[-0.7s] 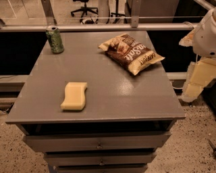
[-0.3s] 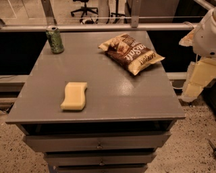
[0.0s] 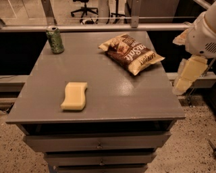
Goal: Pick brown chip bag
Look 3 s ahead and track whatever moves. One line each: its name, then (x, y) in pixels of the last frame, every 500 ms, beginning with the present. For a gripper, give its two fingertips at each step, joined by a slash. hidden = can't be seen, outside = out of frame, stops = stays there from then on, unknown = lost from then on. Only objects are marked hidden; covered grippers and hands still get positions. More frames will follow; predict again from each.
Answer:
brown chip bag: (131, 53) (131, 53) (131, 53) (131, 53) (131, 53) (130, 51) (129, 48)
robot gripper: (177, 93)/(173, 42) (158, 79)/(161, 35) (145, 73)/(151, 34) (135, 69)/(142, 38) (125, 66)/(134, 41) (127, 58)/(132, 42) (129, 49)/(131, 43)

